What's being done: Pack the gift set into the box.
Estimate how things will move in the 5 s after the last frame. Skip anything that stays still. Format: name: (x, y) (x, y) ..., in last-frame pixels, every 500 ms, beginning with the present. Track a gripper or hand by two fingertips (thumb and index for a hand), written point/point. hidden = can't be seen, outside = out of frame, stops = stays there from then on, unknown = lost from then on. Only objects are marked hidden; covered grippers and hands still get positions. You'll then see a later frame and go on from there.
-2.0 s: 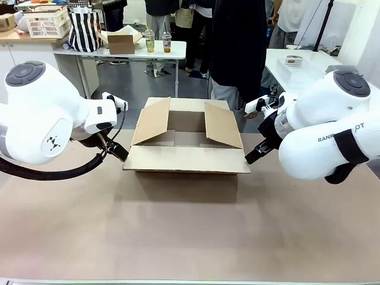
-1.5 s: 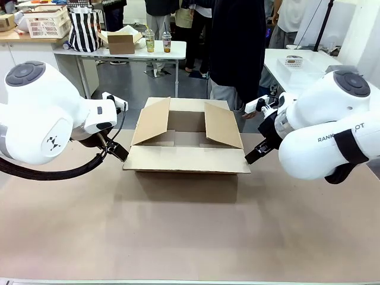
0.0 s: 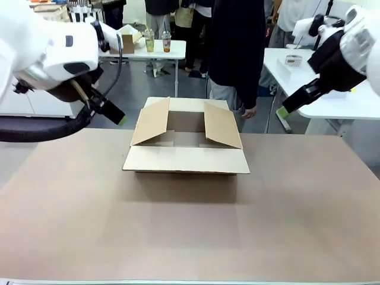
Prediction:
small white box: (332, 93) (332, 93) (332, 93) (332, 93) (332, 93) (325, 64) (319, 58) (316, 59) stops
hand on the left: (245, 113)/(242, 116) (245, 112)/(242, 116) (257, 102)/(254, 108) (289, 93)/(289, 98) (329, 89)/(336, 91) (329, 58)/(335, 61) (315, 48)/(321, 51) outside outside outside (349, 79)/(354, 82)
robot's left gripper: (123, 122)/(98, 102) (124, 96)/(107, 95) (83, 43)/(85, 72) (87, 50)/(88, 78) (84, 49)/(84, 77) (147, 61)/(121, 77) (170, 98)/(142, 100) (170, 116)/(145, 109) (176, 119)/(152, 111) (174, 118)/(150, 110) (173, 122)/(148, 114)
robot's right gripper: (307, 103)/(281, 114) (293, 93)/(280, 74) (291, 70)/(300, 28) (292, 70)/(300, 28) stops

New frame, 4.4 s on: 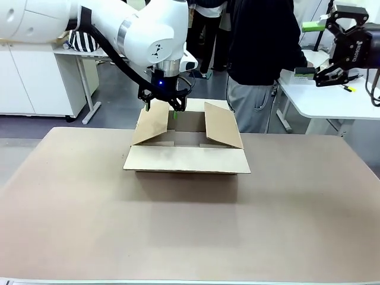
hand on the left: outside (349, 79)/(354, 83) (350, 78)/(356, 81) (308, 62)/(309, 68) (323, 59)/(327, 62) (334, 86)/(340, 88) (322, 81)/(326, 85) (306, 72)/(308, 76) outside outside outside
robot's left gripper: (174, 118)/(150, 110) (173, 122)/(149, 114) (165, 117)/(139, 110) (145, 108)/(117, 102) (127, 104)/(98, 106) (124, 108)/(97, 116) (119, 111)/(94, 123) stops
robot's right gripper: (294, 71)/(301, 29) (294, 71)/(301, 29) (294, 71)/(301, 29) (294, 71)/(301, 29) (294, 71)/(301, 29) (294, 71)/(301, 29) (294, 71)/(301, 29) (294, 71)/(301, 29) (259, 91)/(241, 67) (246, 100)/(222, 86) (246, 100)/(222, 86)

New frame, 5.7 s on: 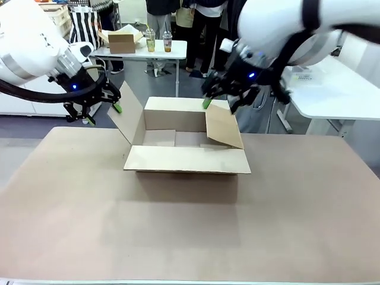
white plastic basket: (303, 74) (303, 74) (303, 74) (302, 74) (302, 74) (300, 74) (297, 75) (292, 77) (286, 80) (279, 79) (272, 79)
hand on the left: outside outside outside outside outside outside outside outside (310, 72)/(309, 80) (290, 71)/(290, 79) (266, 70)/(265, 77)
robot's right gripper: (232, 113)/(206, 106) (225, 112)/(198, 114) (219, 123)/(194, 130) (234, 117)/(209, 125) (259, 104)/(231, 108) (274, 108)/(245, 109) (286, 114)/(257, 114) (287, 120)/(258, 119) stops

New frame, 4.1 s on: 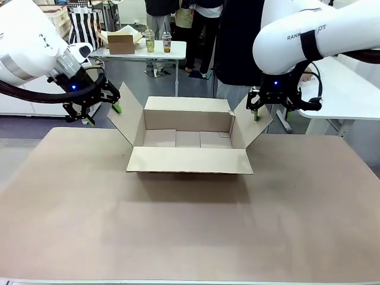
white plastic basket: (285, 80) (278, 79) (270, 78) (243, 74) (208, 75) (196, 111) (189, 135) stops
gray CAMPUS pouch: hidden hidden hidden (243, 71) (207, 68) (196, 107) (190, 132) stops
white calculator: hidden hidden hidden (246, 79) (217, 82) (209, 122) (204, 148) stops
hand on the left: (310, 72)/(309, 80) (285, 71)/(285, 78) (261, 70)/(261, 77) (221, 65)/(218, 72) (173, 61)/(167, 69) (163, 100)/(154, 109) (156, 124)/(147, 134) (162, 105)/(156, 114) (169, 74)/(170, 81) outside outside
hand on the right: outside outside outside outside (241, 66)/(248, 71) (232, 104)/(238, 110) (225, 127)/(232, 134) (223, 106)/(225, 113) (220, 74)/(217, 78) outside outside

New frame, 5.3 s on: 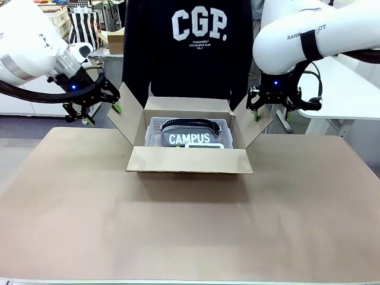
brown cardboard box: (189, 135) (189, 135) (189, 135) (189, 135) (189, 136) (189, 138) (189, 139) (189, 141) stops
hand on the left: outside outside outside (126, 122)/(132, 127) (139, 116)/(138, 122) (151, 112)/(144, 118) (159, 116)/(151, 123) (167, 119)/(158, 127) (174, 123)/(163, 131) (175, 124)/(163, 138) (176, 125)/(163, 144)
hand on the right: outside outside outside (249, 128)/(245, 130) (238, 118)/(238, 123) (227, 112)/(231, 118) (217, 114)/(222, 120) (207, 117)/(214, 122) (198, 119)/(208, 124) stops
robot's left gripper: (120, 112)/(95, 123) (120, 112)/(95, 123) (131, 89)/(108, 107) (73, 78)/(78, 111) (45, 73)/(53, 110) (52, 73)/(59, 110) stops
robot's right gripper: (286, 120)/(257, 119) (286, 120)/(257, 119) (286, 104)/(255, 92) (315, 118)/(297, 84) (332, 124)/(323, 89) (329, 123)/(318, 88) stops

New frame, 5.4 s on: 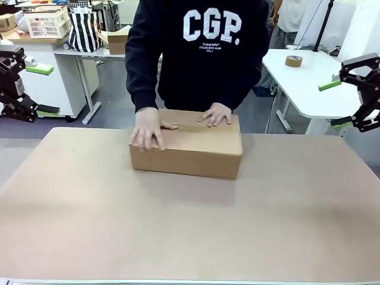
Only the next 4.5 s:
brown cardboard box: (186, 144) (189, 154) (191, 164) (192, 169) stops
hand on the left: (177, 126)/(163, 149) (174, 123)/(164, 141) (171, 121)/(166, 133) (170, 119)/(167, 130) stops
hand on the right: (198, 121)/(209, 126) (201, 124)/(212, 129) (204, 128)/(216, 132) stops
robot's left gripper: (50, 73)/(58, 110) (50, 73)/(58, 110) (50, 73)/(58, 110) (50, 73)/(58, 110) (50, 73)/(58, 110) (50, 73)/(58, 110) (77, 84)/(79, 110) (116, 103)/(114, 100) (118, 104)/(116, 100) (131, 126)/(140, 113)
robot's right gripper: (330, 124)/(319, 89) (331, 124)/(319, 89) (331, 124)/(319, 89) (331, 124)/(319, 89) (331, 124)/(319, 89) (331, 124)/(319, 89) (310, 102)/(297, 74) (239, 94)/(233, 83) (234, 107)/(228, 102) (218, 129)/(216, 150)

